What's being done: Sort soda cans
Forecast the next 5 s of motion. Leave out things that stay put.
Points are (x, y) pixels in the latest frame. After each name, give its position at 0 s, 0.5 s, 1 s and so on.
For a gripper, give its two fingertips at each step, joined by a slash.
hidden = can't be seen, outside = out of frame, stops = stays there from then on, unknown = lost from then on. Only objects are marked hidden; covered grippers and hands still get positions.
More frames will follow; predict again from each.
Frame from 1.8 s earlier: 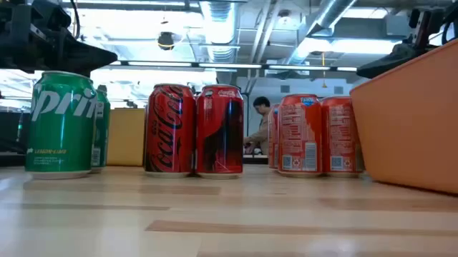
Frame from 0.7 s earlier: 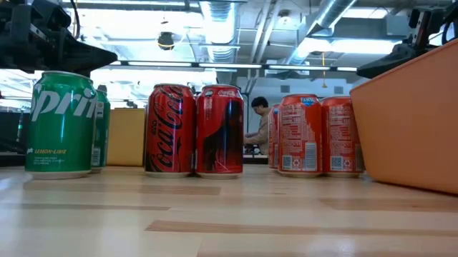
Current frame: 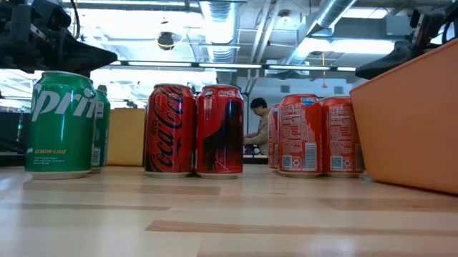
robot's left gripper: (115, 62)/(115, 62) (117, 35)/(117, 35) (140, 31)/(138, 21) (206, 29)/(210, 20) (242, 59)/(244, 53) (266, 86)/(268, 82) (269, 92)/(271, 88) (279, 104)/(282, 102) (284, 105)/(289, 100) (293, 121)/(300, 119) (290, 122)/(298, 119)
robot's right gripper: (354, 73)/(354, 77) (350, 68)/(350, 71) (354, 17)/(352, 21) (337, 39)/(337, 44) (334, 41)/(334, 45) (332, 38)/(330, 43) (329, 46)/(329, 50) (329, 46)/(329, 50) (329, 47)/(329, 51) (330, 47)/(329, 51) (331, 52)/(330, 56)

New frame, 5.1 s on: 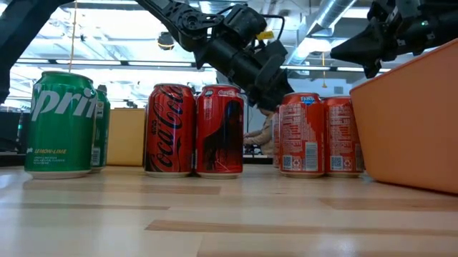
orange Fanta can: (289, 138) (286, 138) (270, 138) (259, 138) (257, 138) (254, 136) (236, 114) hidden hidden hidden hidden
robot's left gripper: (289, 122)/(298, 118) (281, 130)/(290, 127) (273, 117)/(280, 113) (260, 120)/(268, 116) (254, 126)/(263, 120) (254, 125)/(261, 122) (242, 98)/(252, 93) (193, 67)/(203, 62) (172, 85)/(182, 85) (167, 115)/(177, 114) (165, 129)/(176, 128)
robot's right gripper: (331, 52)/(330, 56) (331, 53)/(331, 57) (332, 56)/(331, 60) (332, 56)/(331, 60) (333, 58)/(332, 62) (333, 58)/(332, 62) (334, 63)/(333, 66) (334, 62)/(333, 66) (335, 66)/(334, 70) (337, 73)/(337, 77) (335, 67)/(334, 71)

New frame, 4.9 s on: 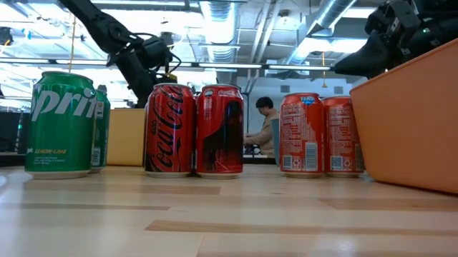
robot's left gripper: (165, 129)/(176, 127) (165, 130)/(176, 128) (164, 128)/(177, 124) (162, 110)/(174, 105) (146, 85)/(157, 75) (193, 69)/(200, 52) (235, 80)/(241, 69) (266, 93)/(274, 87) (265, 101)/(274, 97) (260, 107)/(268, 105) (252, 116)/(260, 114)
robot's right gripper: (335, 67)/(334, 71) (335, 67)/(334, 71) (333, 65)/(333, 69) (329, 69)/(329, 73) (315, 68)/(315, 71) (307, 73)/(306, 76) (315, 81)/(316, 84) (334, 94)/(339, 97) (348, 121)/(353, 123) (323, 120)/(327, 123) (305, 118)/(307, 121)

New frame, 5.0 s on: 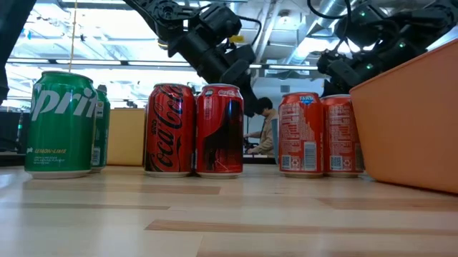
orange Fanta can: hidden hidden (284, 137) (276, 137) (272, 137) (278, 137) hidden (254, 131) (246, 111) (225, 85) (195, 74)
orange Fanta can: (301, 135) (299, 135) (297, 135) (292, 134) stops
robot's left gripper: (252, 116)/(260, 114) (252, 117)/(257, 117) (257, 114)/(261, 113) (265, 108)/(268, 104) (268, 108)/(272, 104) (275, 122)/(280, 119) (280, 120)/(285, 117) (273, 115)/(279, 113) (246, 89)/(252, 87) (226, 58)/(232, 55) (198, 47)/(203, 43)
robot's right gripper: (305, 118)/(307, 121) (309, 117)/(311, 119) (308, 118)/(307, 121) (293, 113)/(292, 116) (284, 99)/(286, 102) (287, 81)/(288, 86) (289, 85)/(290, 90) (290, 86)/(291, 91) (291, 88)/(292, 93) stops

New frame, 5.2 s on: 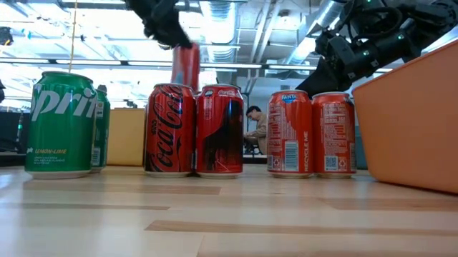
orange Fanta can: (185, 71) (159, 102) (155, 124) hidden hidden hidden hidden hidden hidden hidden hidden
robot's left gripper: (184, 50)/(191, 47) (158, 79)/(166, 77) (154, 103)/(162, 101) (157, 113)/(166, 110) (160, 110)/(168, 106) (150, 86)/(156, 77) (192, 59)/(193, 43) (245, 56)/(249, 45) (280, 92)/(285, 82) (282, 92)/(289, 75) (275, 100)/(287, 85)
robot's right gripper: (293, 93)/(294, 98) (290, 88)/(292, 93) (291, 88)/(292, 93) (290, 88)/(292, 93) (291, 90)/(293, 95) (290, 103)/(291, 108) (282, 87)/(282, 92) (281, 82)/(282, 88) (286, 93)/(286, 98) stops

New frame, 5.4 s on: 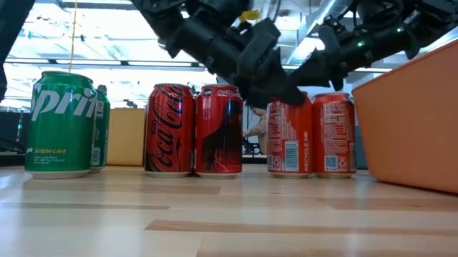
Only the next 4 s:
orange Fanta can: (290, 134) (288, 134) (286, 133) (251, 101) (215, 68) (178, 74) (150, 97) (140, 117) hidden
robot's left gripper: (289, 112)/(303, 102) (292, 114)/(302, 108) (287, 109)/(297, 103) (251, 68)/(261, 61) (217, 44)/(228, 37) (175, 58)/(187, 55) (147, 80)/(161, 79) (141, 110)/(154, 109) (138, 124)/(153, 124)
robot's right gripper: (289, 78)/(292, 83) (294, 83)/(297, 87) (296, 87)/(299, 91) (299, 93)/(302, 96) (302, 98)/(305, 101) (302, 97)/(304, 101) (301, 97)/(304, 100) (301, 97)/(304, 100) (299, 92)/(301, 96)

